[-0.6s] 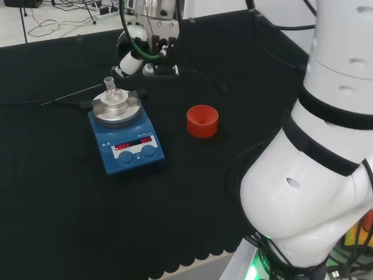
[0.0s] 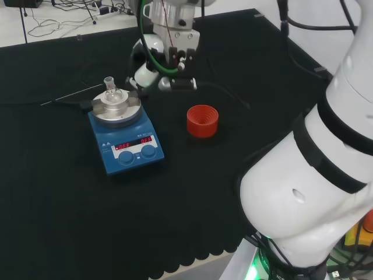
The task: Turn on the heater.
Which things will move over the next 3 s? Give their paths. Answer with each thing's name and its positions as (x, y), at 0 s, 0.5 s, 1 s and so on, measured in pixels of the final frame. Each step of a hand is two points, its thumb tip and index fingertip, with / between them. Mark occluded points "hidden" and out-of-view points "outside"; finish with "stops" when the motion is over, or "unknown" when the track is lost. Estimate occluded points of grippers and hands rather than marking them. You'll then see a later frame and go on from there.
white and black robot hand: (129, 83)/(132, 70) (138, 114)/(138, 99) (142, 136)/(139, 121) (138, 150)/(132, 135) (134, 156)/(127, 142) (133, 158)/(124, 144) (132, 161)/(121, 147)

